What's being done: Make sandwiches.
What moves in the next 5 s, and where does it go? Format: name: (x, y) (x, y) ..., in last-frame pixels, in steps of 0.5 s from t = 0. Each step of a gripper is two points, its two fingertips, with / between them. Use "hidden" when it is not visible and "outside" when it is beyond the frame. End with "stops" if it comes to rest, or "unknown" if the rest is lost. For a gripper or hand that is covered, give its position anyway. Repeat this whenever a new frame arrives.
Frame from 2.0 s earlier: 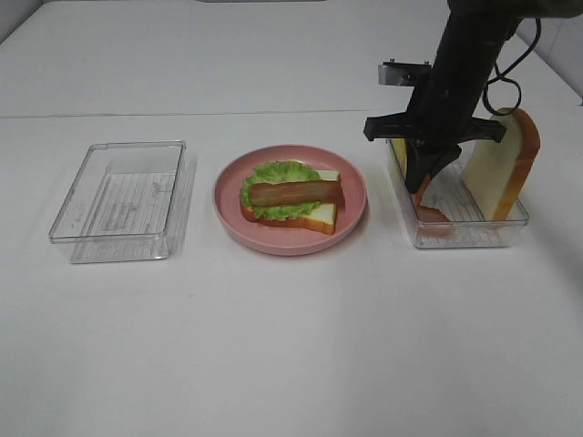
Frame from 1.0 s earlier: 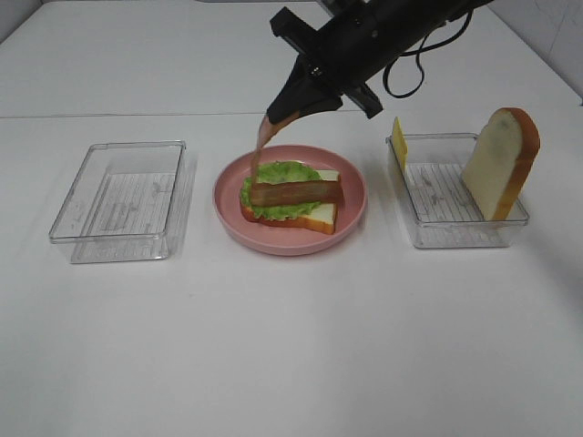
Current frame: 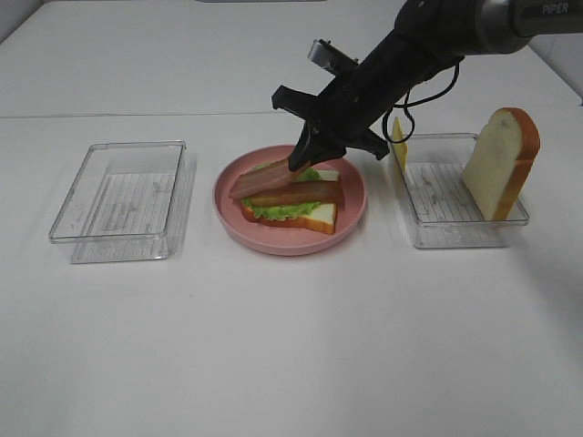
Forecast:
bacon strip: (270, 178) (292, 181) (302, 183) stops
yellow cheese slice: (399, 149) (399, 149) (399, 149) (399, 149) (399, 149) (399, 149) (400, 150) (404, 154) (409, 158) (375, 87) (289, 135)
black robot gripper: (291, 167)/(294, 170) (315, 174)/(322, 177) (300, 165)/(350, 170) (340, 135)/(395, 135) (381, 106)/(441, 100) (381, 121)/(434, 118) (382, 135)/(427, 135) (392, 141)/(417, 140) (402, 147)/(407, 146) (370, 71)/(375, 73) (284, 119)/(288, 121)

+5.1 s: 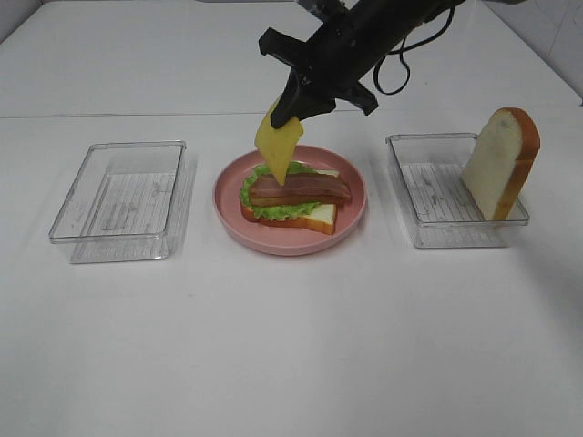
yellow cheese slice: (278, 141) (278, 165) (282, 181) (290, 187) (296, 190) stops
white bread slice: (500, 164) (500, 164) (500, 164) (500, 164) (500, 164) (500, 164) (500, 164) (500, 164) (495, 165) (482, 156) (429, 120)
black robot gripper: (272, 125)/(277, 127) (276, 149)/(281, 152) (287, 152)/(303, 154) (307, 124)/(351, 121) (345, 100)/(412, 94) (425, 87)/(497, 81) (475, 66)/(551, 74) (473, 119)/(547, 127) (482, 141)/(528, 138) (485, 135)/(509, 130) (443, 95)/(467, 95)

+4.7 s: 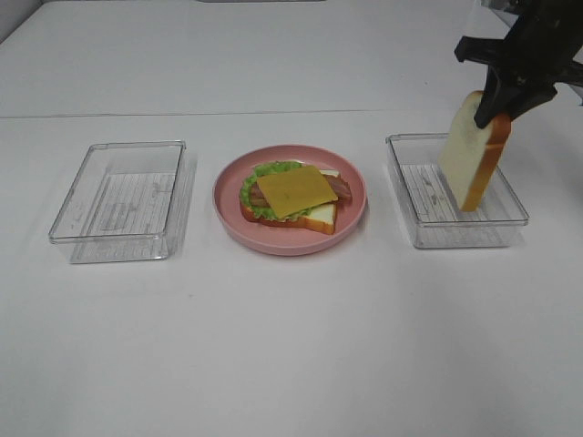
white bread slice: (475, 150) (391, 98) (328, 104) (273, 119) (276, 134) (279, 150) (281, 163) (285, 171) (288, 178) stops
black robot gripper: (480, 127)/(504, 122) (411, 71)/(435, 77) (356, 80)/(376, 98) (301, 99)/(321, 119) (301, 116)/(321, 135) (302, 133)/(321, 151) (303, 147)/(322, 165) (303, 156)/(332, 185) (316, 158)/(356, 191) (368, 147)/(421, 165) (487, 216)/(518, 226)

